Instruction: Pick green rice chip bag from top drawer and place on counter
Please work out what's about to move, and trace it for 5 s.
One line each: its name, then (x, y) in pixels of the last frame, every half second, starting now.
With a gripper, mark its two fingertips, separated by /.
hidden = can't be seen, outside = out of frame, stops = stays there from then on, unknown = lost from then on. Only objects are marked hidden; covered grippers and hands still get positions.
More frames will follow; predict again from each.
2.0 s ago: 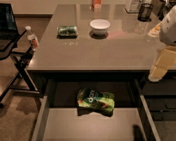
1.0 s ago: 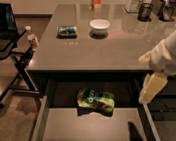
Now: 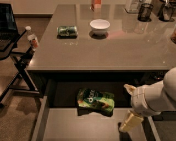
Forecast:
green rice chip bag: (96, 100) (96, 100) (96, 100) (96, 100) (96, 100) (96, 100) (96, 100) (95, 100) (95, 101) (95, 101) (98, 103)
robot gripper: (124, 85)/(121, 130) (124, 81)/(119, 125) (119, 81)/(114, 123) (112, 81)/(107, 121) (106, 82)/(101, 120) (105, 85)/(99, 120) (103, 86)/(97, 118) (101, 90)/(97, 113) (99, 93)/(97, 106) (98, 94)/(97, 105) (102, 95)/(101, 105)

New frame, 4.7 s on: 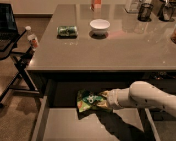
green rice chip bag: (95, 101) (100, 104) (103, 99) (106, 85) (108, 63) (107, 56) (106, 50) (100, 43) (98, 36) (96, 39) (94, 42)
robot gripper: (98, 94)/(97, 104) (104, 96)/(102, 106) (108, 90)/(107, 101) (112, 75)/(110, 87) (114, 48)/(114, 62) (113, 42)/(112, 55) (111, 35)/(110, 48) (106, 29)/(104, 42) (103, 25)/(101, 35) (101, 29)/(99, 39) (98, 33)/(97, 42)

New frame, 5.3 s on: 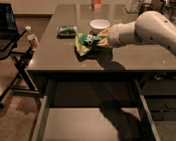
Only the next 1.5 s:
robot gripper: (97, 35)/(96, 44) (97, 34)/(96, 46) (98, 32)/(95, 48) (98, 31)/(95, 49)

